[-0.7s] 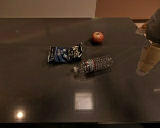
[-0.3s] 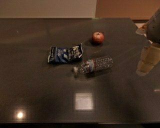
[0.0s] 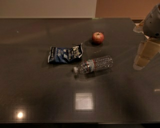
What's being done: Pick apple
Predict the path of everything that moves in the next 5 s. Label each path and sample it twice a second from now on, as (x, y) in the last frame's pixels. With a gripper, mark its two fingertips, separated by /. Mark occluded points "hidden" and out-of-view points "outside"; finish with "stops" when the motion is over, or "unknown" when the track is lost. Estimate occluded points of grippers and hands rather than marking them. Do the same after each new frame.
red apple: (98, 38) (98, 38) (98, 38) (98, 38) (98, 38) (98, 38) (98, 38) (98, 38) (98, 37) (98, 30) (98, 24)
robot gripper: (137, 68)/(135, 30) (122, 55)/(125, 25) (108, 47)/(116, 24) (100, 46)/(110, 26) (96, 45)/(106, 26) (93, 44)/(103, 27) (93, 43)/(100, 31) (94, 41)/(98, 33) (94, 40)/(99, 32) (95, 34)/(99, 26) (95, 29)/(99, 19)

